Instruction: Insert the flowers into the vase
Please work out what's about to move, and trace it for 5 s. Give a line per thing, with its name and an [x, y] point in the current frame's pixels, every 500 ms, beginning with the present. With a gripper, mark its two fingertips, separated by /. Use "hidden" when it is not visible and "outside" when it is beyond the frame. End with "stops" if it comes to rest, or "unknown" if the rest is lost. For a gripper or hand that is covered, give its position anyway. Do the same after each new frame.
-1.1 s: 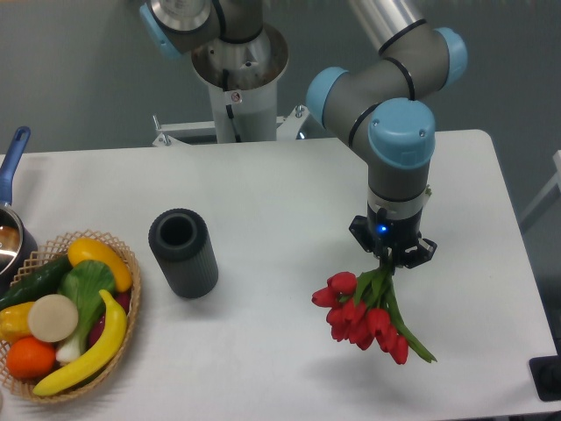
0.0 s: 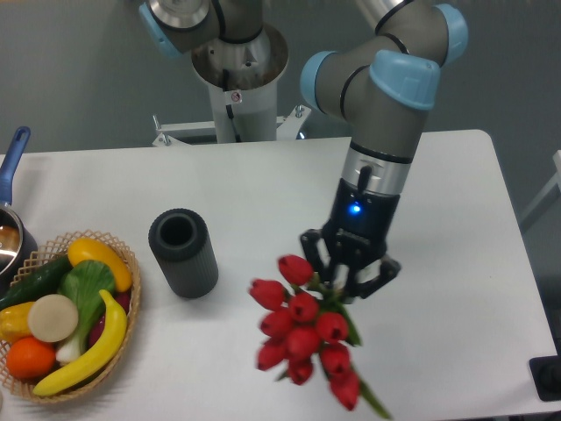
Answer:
red tulip bouquet: [311, 326] [222, 290] [169, 226] [142, 171] [134, 158] [134, 167] [134, 177] [144, 205] [158, 223] [158, 218] [157, 215]
gripper: [335, 312]/[335, 312] [241, 305]/[241, 305] [187, 262]/[185, 260] [146, 188]/[144, 186] [143, 195]/[141, 192] [145, 202]/[142, 198] [147, 208]/[144, 203] [159, 232]/[151, 219] [189, 245]/[162, 207] [204, 245]/[171, 204] [229, 230]/[192, 193]

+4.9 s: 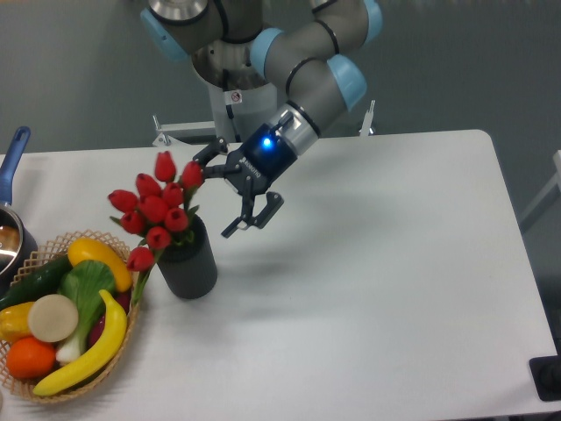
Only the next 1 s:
gripper: [224, 236]/[188, 197] [261, 217]/[221, 187] [333, 212]/[288, 192]

